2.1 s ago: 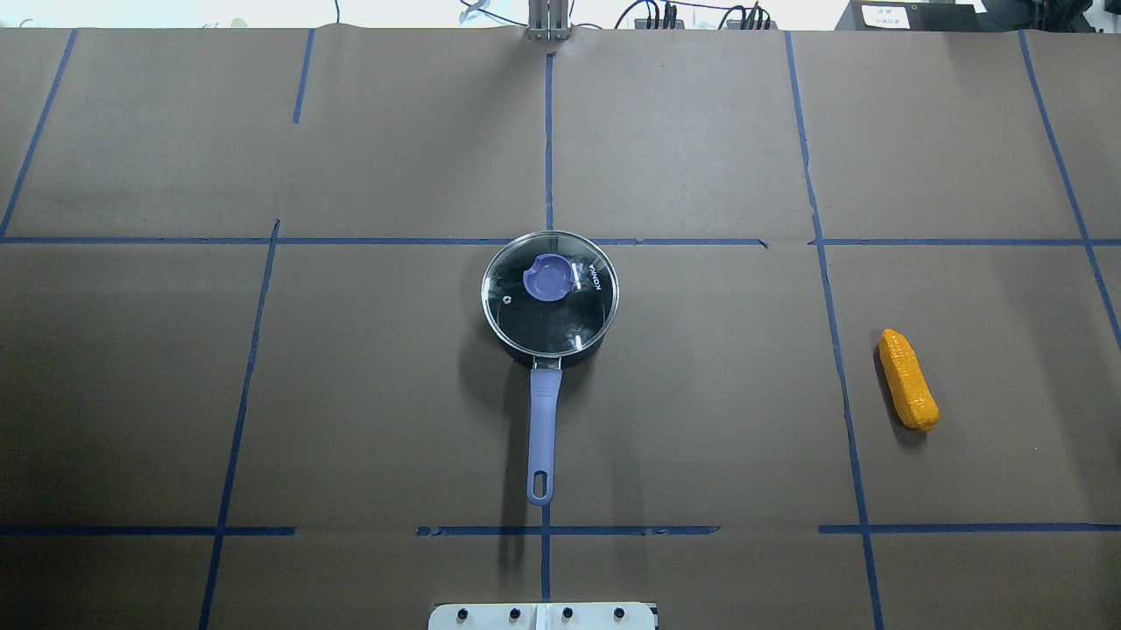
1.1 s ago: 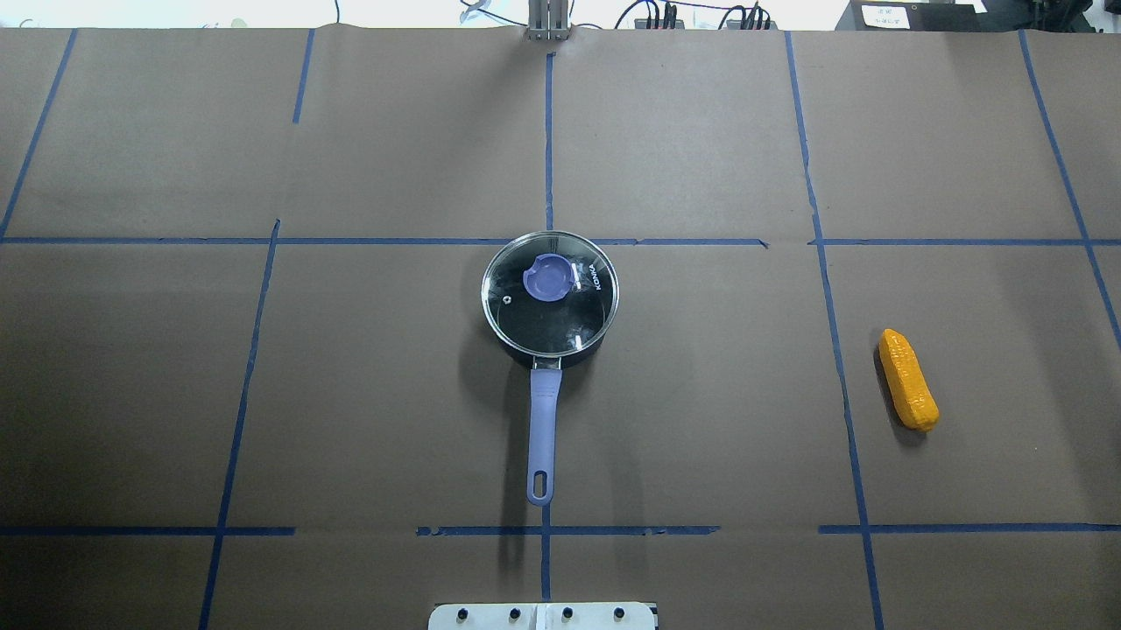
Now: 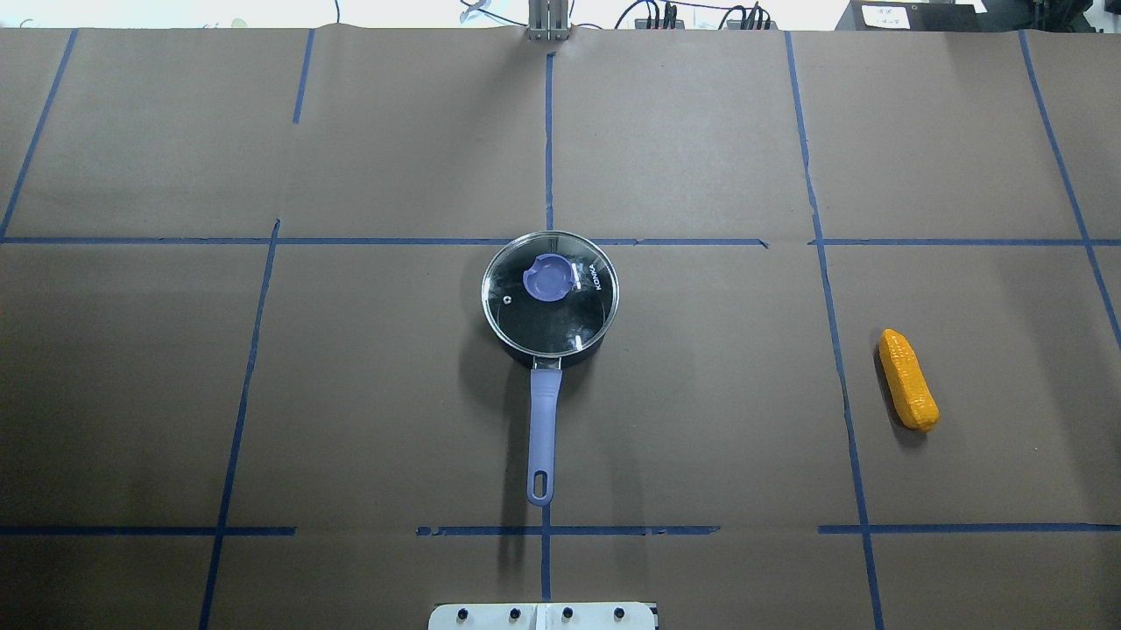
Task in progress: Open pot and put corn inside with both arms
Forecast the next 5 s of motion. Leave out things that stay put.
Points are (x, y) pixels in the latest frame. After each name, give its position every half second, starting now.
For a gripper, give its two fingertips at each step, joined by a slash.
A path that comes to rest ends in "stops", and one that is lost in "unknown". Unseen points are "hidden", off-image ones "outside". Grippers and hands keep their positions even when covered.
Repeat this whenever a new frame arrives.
robot's left gripper: outside/(11, 240) (154, 248)/(235, 253) (319, 289)/(403, 292) (439, 272)/(519, 274) (498, 263)/(573, 265) (511, 275)/(584, 276) (510, 280)/(581, 282) (508, 284)/(578, 286) (515, 287)/(585, 289) (521, 291)/(585, 293) (530, 291)/(578, 292)

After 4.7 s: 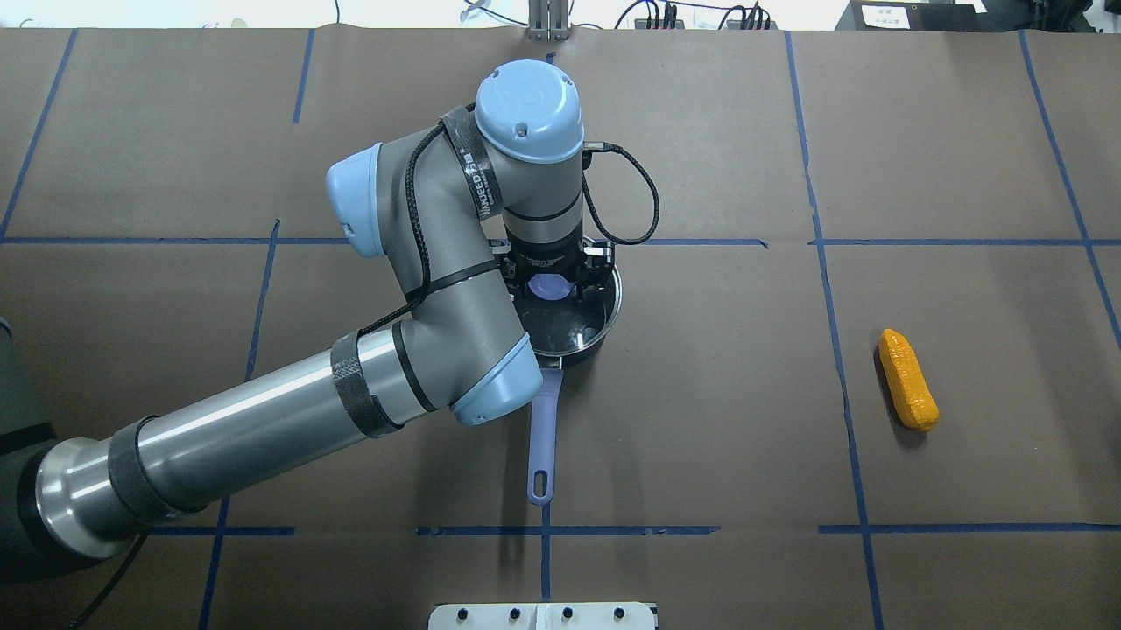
glass lid with blue knob: (554, 292) (555, 289) (522, 270) (478, 253) (405, 261) (363, 280) (358, 296) (358, 301) (358, 306) (359, 311) (359, 323)
robot's left gripper: (527, 293)/(579, 294) (530, 287)/(579, 288) (513, 266)/(565, 266) (446, 248)/(499, 246) (369, 258)/(422, 259) (330, 279)/(382, 281) (329, 298)/(377, 299) (334, 306)/(381, 307) (334, 307)/(381, 308) (328, 311)/(376, 313) (331, 323)/(378, 325)
robot's right gripper: outside outside outside outside (1019, 228)/(1085, 243) (902, 265)/(966, 282) (867, 291)/(931, 305) (871, 342)/(936, 352) (876, 364)/(941, 372) (888, 368)/(921, 372) (896, 360)/(923, 364)

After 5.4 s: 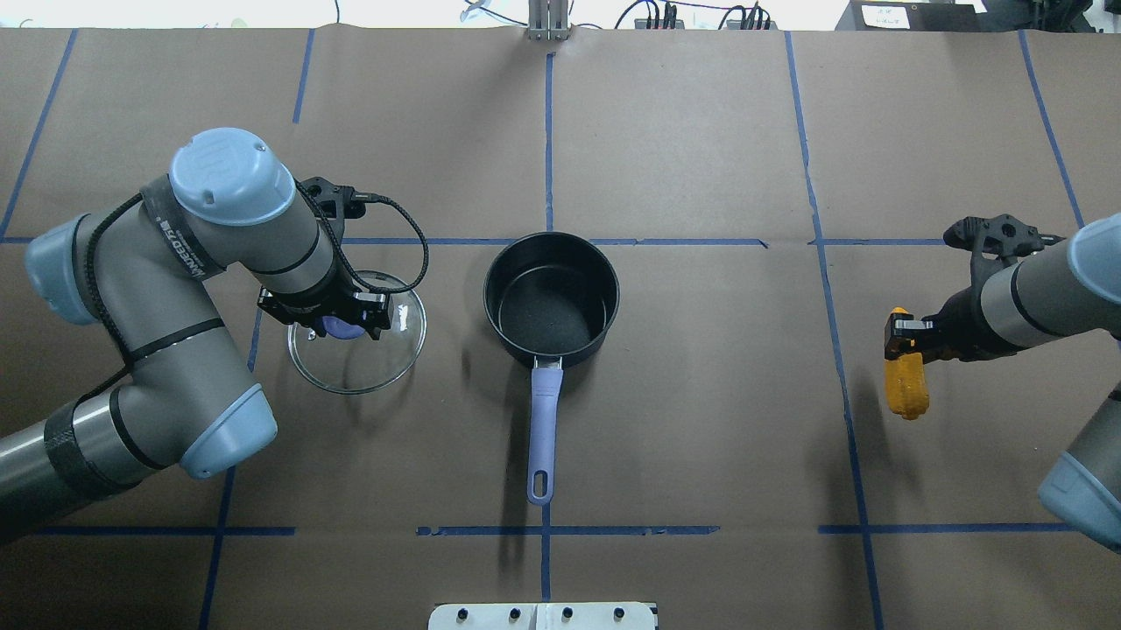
yellow corn cob: (904, 364) (866, 338) (828, 312) (743, 299) (651, 309) (580, 308) (557, 307) (534, 306) stops
robot's left gripper: (330, 335)/(377, 338) (337, 335)/(382, 339) (323, 328)/(388, 333) (304, 306)/(372, 308) (237, 261)/(308, 264) (94, 225)/(170, 240) outside/(29, 226) outside outside outside outside
robot's right gripper: (877, 338)/(905, 342) (830, 303)/(860, 308) (798, 280)/(829, 286) (732, 278)/(763, 284) (636, 294)/(666, 301) (573, 284)/(601, 291) (557, 277)/(586, 284) (538, 258)/(605, 275) (651, 229)/(724, 244) (824, 214)/(897, 216) (998, 217)/(1070, 205)

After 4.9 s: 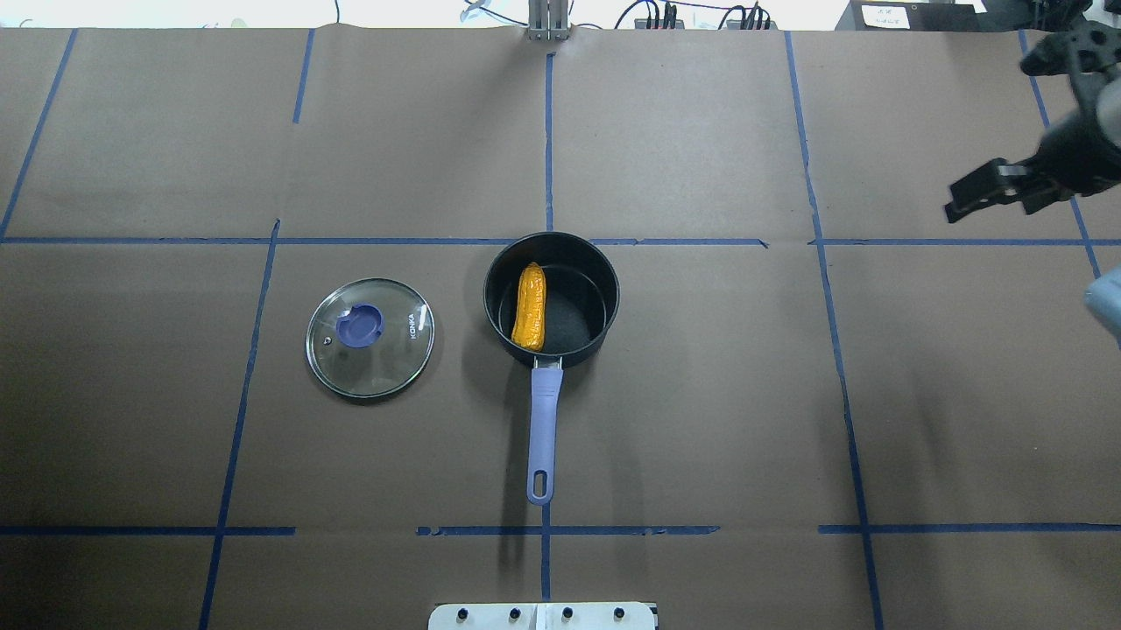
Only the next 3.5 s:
robot's right gripper: (953, 215)/(1025, 206) (1100, 230)/outside outside outside outside outside outside outside

